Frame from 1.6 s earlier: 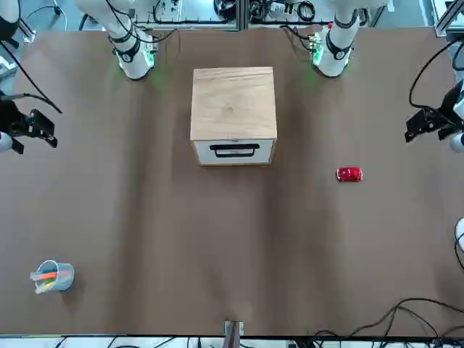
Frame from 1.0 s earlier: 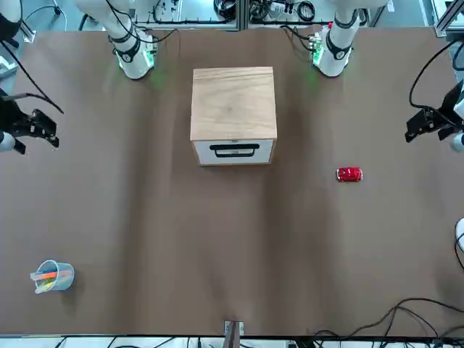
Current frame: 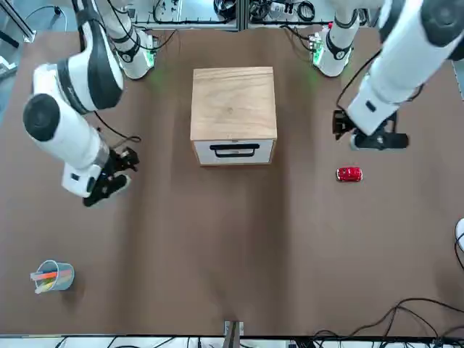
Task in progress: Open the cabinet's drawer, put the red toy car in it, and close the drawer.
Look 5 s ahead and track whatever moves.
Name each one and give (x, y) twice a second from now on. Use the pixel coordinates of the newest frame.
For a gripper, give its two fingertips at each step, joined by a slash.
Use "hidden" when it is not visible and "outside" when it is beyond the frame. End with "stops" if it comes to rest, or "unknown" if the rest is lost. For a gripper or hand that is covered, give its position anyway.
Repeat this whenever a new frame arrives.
left gripper: (138, 170)/(138, 159) (158, 177)/(157, 166) (179, 181)/(175, 171) (200, 176)/(194, 167) (215, 161)/(208, 153) (224, 156)/(216, 149) (228, 157)/(219, 151) (229, 156)/(220, 150) (227, 153)/(219, 149) stops
right gripper: (337, 140)/(334, 131) (301, 146)/(299, 136) (269, 151)/(268, 142) (253, 155)/(253, 146) (249, 154)/(249, 144) stops

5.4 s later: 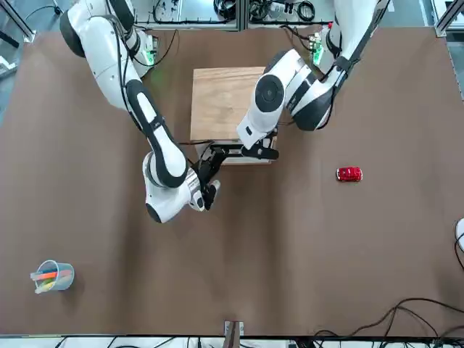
white-front wooden drawer with black handle: (233, 130) (233, 130) (233, 135) (233, 139) (233, 147) (233, 155) (233, 162) (233, 165) stops
left gripper: (226, 152)/(221, 149) (227, 152)/(222, 149) (228, 160)/(223, 156) (228, 167)/(223, 162) (228, 176)/(223, 171) (227, 185)/(223, 180) (226, 193)/(223, 187) (227, 196)/(224, 190) (227, 199)/(225, 193) (224, 204)/(224, 194) (211, 217)/(215, 203)

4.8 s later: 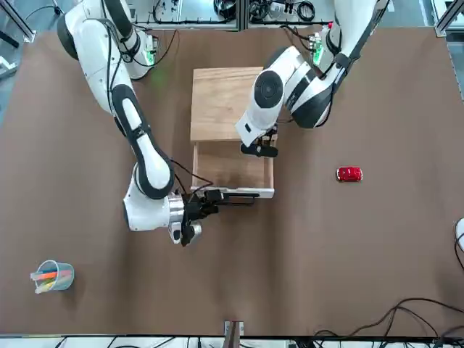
left gripper: (219, 210)/(221, 194) (200, 229)/(206, 215) (175, 245)/(186, 232) (144, 250)/(158, 235) (115, 248)/(132, 233) (89, 245)/(110, 234) (76, 241)/(89, 233) (73, 231)/(73, 223) (63, 206)/(63, 198) (58, 173)/(58, 164) (56, 157)/(55, 148)
right gripper: (246, 150)/(248, 141) (256, 155)/(257, 144) (281, 166)/(276, 147) (318, 178)/(306, 150) (344, 183)/(331, 157) (362, 187)/(353, 172) (374, 186)/(367, 178) (372, 180)/(365, 173) (365, 181)/(359, 169) (360, 185)/(356, 167) (358, 184)/(354, 166)

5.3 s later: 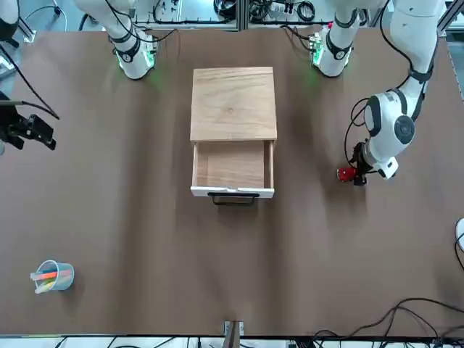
red toy car: (349, 174) (349, 173) (345, 178) (331, 179) (308, 176) (284, 171) (262, 164) (249, 164) (243, 165) (238, 164) (236, 165)
right gripper: (357, 183)/(353, 165) (356, 182)/(353, 165) (352, 188)/(349, 170) (339, 189)/(336, 171) (316, 187)/(314, 168) (291, 183)/(289, 163) (265, 176)/(265, 156) (252, 177)/(251, 156) (245, 178)/(245, 157) (239, 178)/(240, 156) (237, 179)/(239, 156)

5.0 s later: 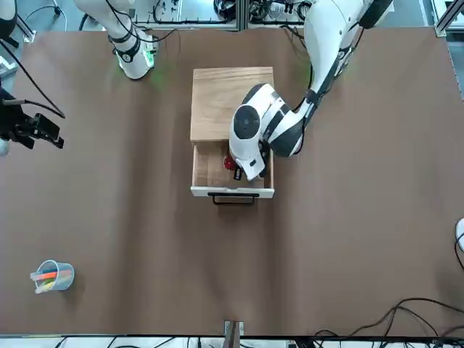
left gripper: (62, 148)/(61, 139) (62, 148)/(61, 139) (66, 148)/(64, 139) (86, 157)/(85, 147) (115, 168)/(114, 159) (146, 180)/(145, 170) (175, 193)/(174, 183) (193, 210)/(192, 199) (200, 210)/(199, 199) (211, 201)/(211, 190) (216, 198)/(216, 187)
right gripper: (237, 179)/(239, 156) (235, 182)/(236, 153) (235, 179)/(235, 151) (254, 185)/(253, 159) (288, 182)/(286, 162) (324, 177)/(321, 164) (360, 168)/(356, 161) (390, 150)/(388, 142) (393, 141)/(392, 132) (398, 136)/(398, 128) (399, 136)/(398, 128)

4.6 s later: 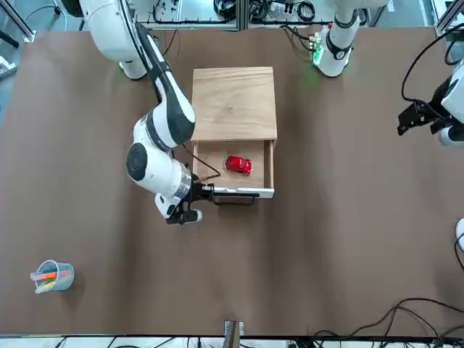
white-front wooden drawer with black handle: (233, 168) (233, 168) (233, 168) (233, 167) (233, 161) (233, 151) (233, 140) (233, 134) stops
red toy car: (238, 165) (238, 165) (238, 165) (239, 162) (239, 156) (240, 151) hidden hidden hidden hidden hidden
left gripper: (213, 199)/(213, 188) (216, 198)/(216, 187) (219, 196)/(220, 185) (221, 193)/(221, 183) (221, 186)/(222, 178) (222, 176)/(223, 169) (223, 165)/(224, 159) (224, 157)/(224, 152) (223, 156)/(224, 150) (223, 154)/(223, 148) (208, 175)/(207, 168)
right gripper: (399, 135)/(399, 127) (399, 136)/(398, 128) (398, 137)/(397, 129) (397, 138)/(396, 130) (396, 139)/(395, 131) (396, 140)/(395, 132) (397, 143)/(395, 134) stops

